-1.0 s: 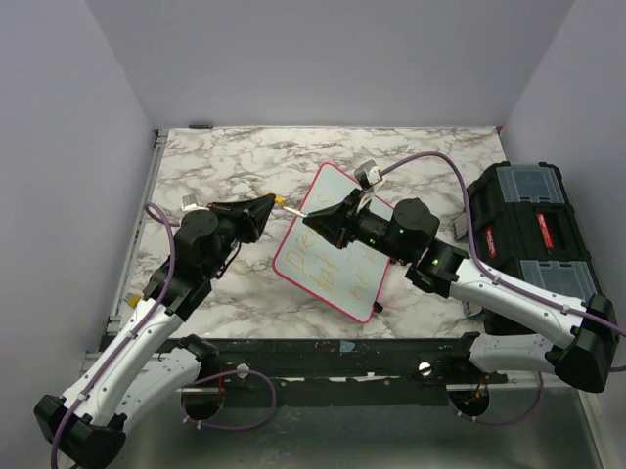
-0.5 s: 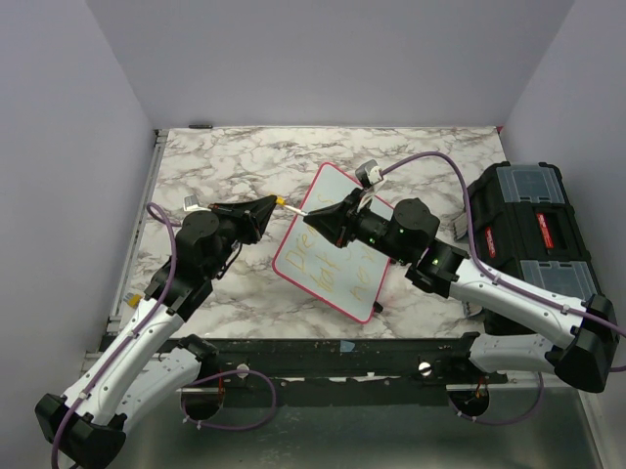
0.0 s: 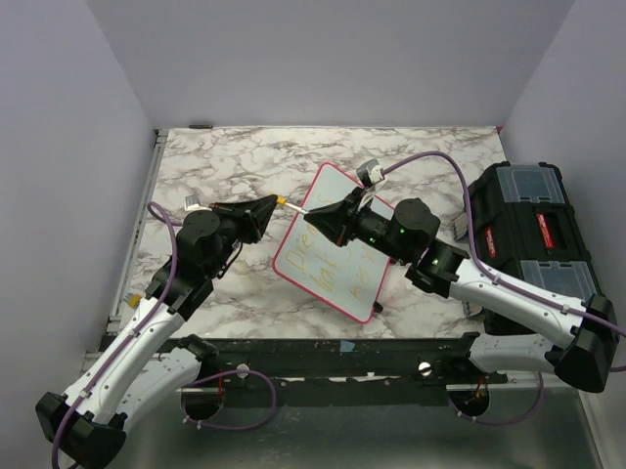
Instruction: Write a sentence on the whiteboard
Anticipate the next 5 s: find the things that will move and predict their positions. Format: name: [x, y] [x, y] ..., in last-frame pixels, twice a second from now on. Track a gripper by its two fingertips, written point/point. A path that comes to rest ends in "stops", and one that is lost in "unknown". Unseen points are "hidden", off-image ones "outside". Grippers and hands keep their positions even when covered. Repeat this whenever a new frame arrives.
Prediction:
white marker with yellow cap: [306, 213] [306, 213] [306, 213] [306, 214] [304, 212] [300, 209] [301, 205] [308, 204] [308, 202] [301, 202] [284, 205]
robot's left gripper: [275, 198]/[275, 197] [275, 198]/[275, 197] [276, 198]/[276, 198] [277, 200]/[277, 199] [276, 198]/[276, 197] [272, 197]/[272, 196] [273, 195]/[273, 194] [281, 193]/[281, 192] [282, 187]/[282, 187] [280, 195]/[280, 195] [256, 201]/[256, 201]
robot's right gripper: [306, 214]/[308, 212] [306, 214]/[307, 213] [306, 214]/[307, 212] [304, 213]/[306, 212] [299, 208]/[301, 207] [291, 205]/[293, 203] [291, 203]/[292, 201] [294, 202]/[296, 199] [296, 198]/[298, 195] [291, 221]/[312, 186] [311, 220]/[336, 186]

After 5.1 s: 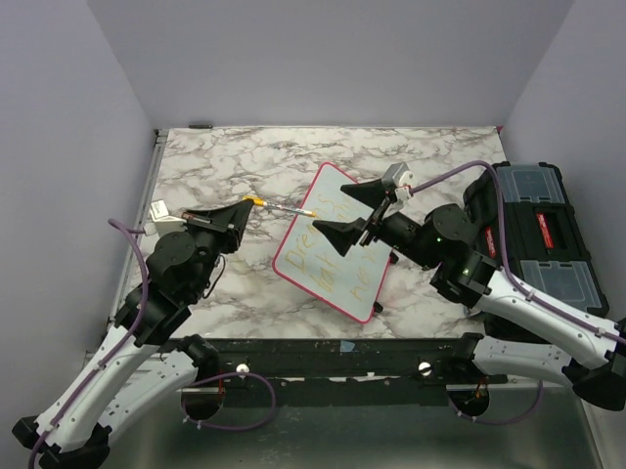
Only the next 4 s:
white marker with yellow cap: [281, 206] [217, 212] [211, 234] [242, 262] [267, 270] stops
robot's left gripper: [249, 201]/[249, 201] [187, 212]/[187, 211] [173, 227]/[173, 226] [230, 246]/[231, 245] [262, 248]/[263, 248] [258, 239]/[283, 232] [235, 218]/[266, 212] [208, 214]/[241, 208] [188, 235]/[224, 231]
robot's right gripper: [314, 221]/[339, 188] [315, 230]/[340, 201] [314, 239]/[339, 212] [317, 242]/[343, 218] [318, 243]/[344, 219] [319, 245]/[345, 222] [326, 243]/[354, 221] [342, 241]/[372, 226] [359, 250]/[389, 240]

